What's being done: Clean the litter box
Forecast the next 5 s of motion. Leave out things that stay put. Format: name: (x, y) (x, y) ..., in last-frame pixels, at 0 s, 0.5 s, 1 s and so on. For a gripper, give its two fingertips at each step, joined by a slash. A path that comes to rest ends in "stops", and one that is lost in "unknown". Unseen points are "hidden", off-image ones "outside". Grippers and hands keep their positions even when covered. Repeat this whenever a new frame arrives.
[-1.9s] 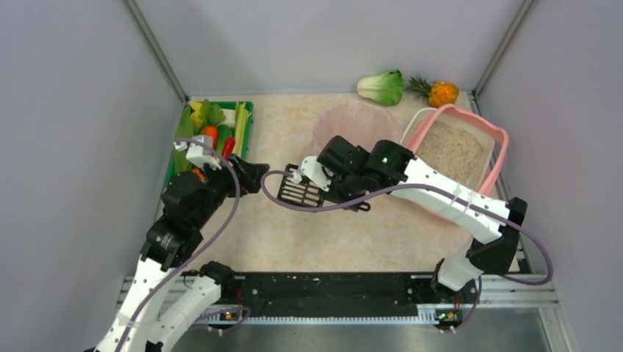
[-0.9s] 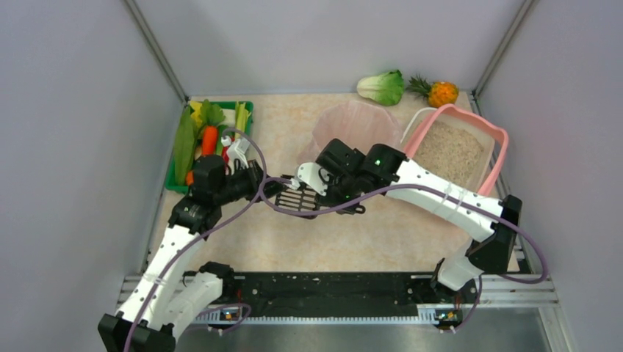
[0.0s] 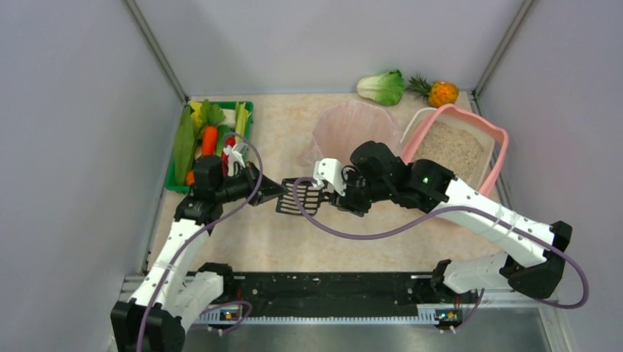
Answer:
black slotted litter scoop: (314, 198) (313, 194) (329, 124) (411, 92) (472, 121) (458, 147) (458, 169) (456, 176) (447, 171) (437, 158) (432, 153)
robot's left gripper: (288, 189)/(288, 189) (280, 189)/(288, 181) (215, 151)/(240, 144) (224, 153)/(250, 145) (229, 158)/(256, 153) (233, 161)/(261, 159) (233, 161)/(263, 162) (235, 161)/(266, 163) (232, 160)/(263, 161) (230, 158)/(261, 158) (226, 157)/(258, 155)
robot's right gripper: (339, 207)/(341, 195) (338, 199)/(340, 192) (352, 143)/(356, 137) (426, 113)/(432, 110) (473, 149)/(481, 148) (472, 171)/(478, 168) (476, 180)/(481, 177) (473, 186)/(478, 182) (461, 179)/(466, 176) (445, 167)/(449, 164) (433, 157)/(437, 154)

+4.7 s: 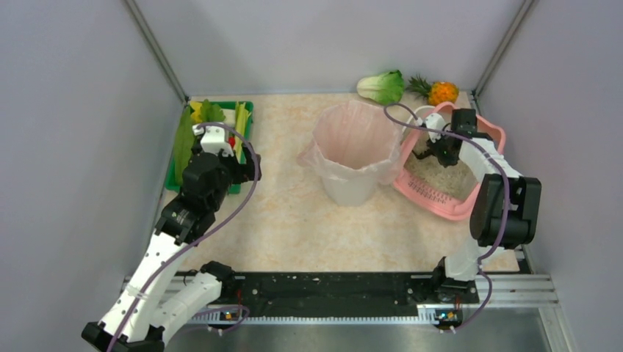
black slotted litter scoop: (433, 153) (430, 153) (430, 153) (433, 150) (437, 146) (442, 145) (444, 147) (442, 148) (445, 147) (447, 145) (451, 132)
robot's right gripper: (440, 162)/(444, 159) (431, 157)/(435, 154) (438, 169)/(443, 167) (440, 171)/(445, 170) (439, 168)/(445, 167) (441, 169)/(446, 169) (443, 168)/(448, 168) (442, 169)/(448, 169) (446, 168)/(451, 168) stops

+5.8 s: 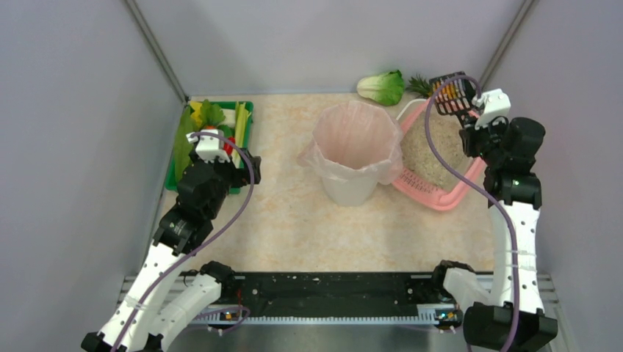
black slotted litter scoop: (458, 104) (414, 93) (376, 114) (379, 120) (378, 112) (405, 89) (450, 100) (456, 136) (444, 164) (432, 164) (420, 162)
white bin with pink liner: (353, 153) (353, 153) (353, 153) (353, 153) (353, 153) (353, 153) (353, 153) (353, 152) (348, 151) (340, 149) (331, 146)
robot's right gripper: (462, 130)/(469, 128) (432, 119)/(438, 115) (403, 129)/(405, 122) (405, 125)/(404, 120) (401, 123)/(400, 117) (423, 112)/(428, 106) (465, 126)/(471, 121) (472, 164)/(475, 158) (466, 171)/(468, 165) (460, 174)/(462, 169) (438, 172)/(439, 167)

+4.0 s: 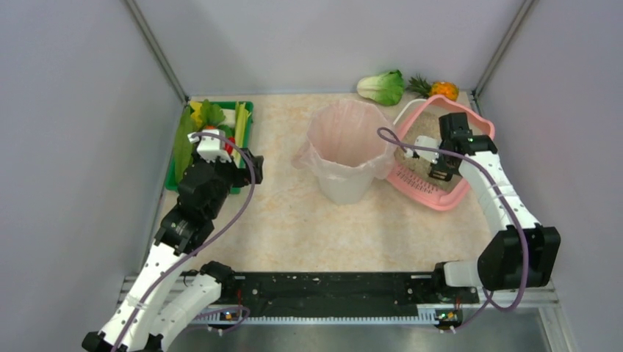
black slotted litter scoop: (443, 165) (431, 163) (420, 162) (414, 160) (412, 160) (412, 158) (415, 154) (421, 149) (428, 146) (431, 141) (432, 137)
pink litter box: (440, 153) (438, 153) (435, 153) (431, 153) stops
white bin with pink liner: (348, 151) (339, 148) (331, 146) stops
robot's right gripper: (466, 171)/(468, 165) (460, 174)/(461, 168) (437, 172)/(438, 167) (421, 173)/(423, 168) (416, 178)/(418, 174) (417, 174)/(420, 170) (425, 175)/(429, 171) (439, 173)/(443, 170) (444, 168)/(448, 165) stops

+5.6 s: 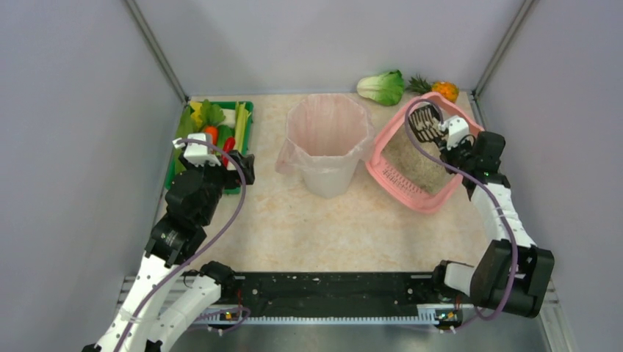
black slotted litter scoop: (434, 131) (434, 136) (437, 139) (441, 137) (439, 140) (432, 132) (404, 121) (375, 109) (356, 107) (345, 111) (344, 116)
robot's right gripper: (442, 156)/(447, 153) (445, 162)/(450, 159) (448, 162)/(453, 159) (456, 162)/(461, 159) (453, 164)/(458, 161) (456, 161)/(461, 157) (457, 128)/(463, 124) (409, 117)/(413, 111) (384, 117)/(384, 111) (373, 109)/(370, 104) (372, 113)/(368, 108)

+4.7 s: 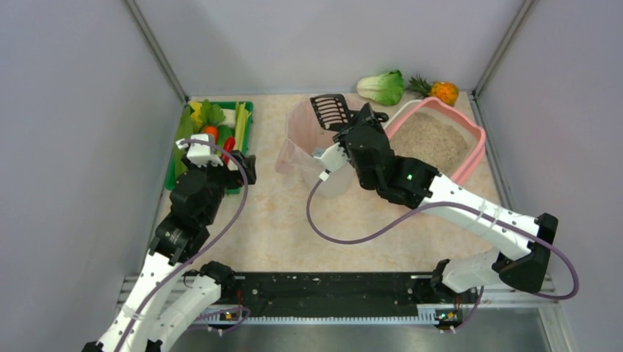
black slotted litter scoop: (343, 114) (345, 118) (354, 99) (395, 84) (424, 105) (432, 127) (425, 134) (424, 136) (425, 137) (428, 133) (427, 139)
robot's right gripper: (370, 110)/(367, 105) (372, 112)/(369, 107) (386, 102)/(385, 96) (414, 107)/(419, 102) (435, 134)/(441, 133) (424, 152)/(430, 154) (416, 153)/(421, 155) (417, 147)/(422, 148) (424, 152)/(428, 153) (429, 153)/(434, 155) (425, 160)/(430, 161)

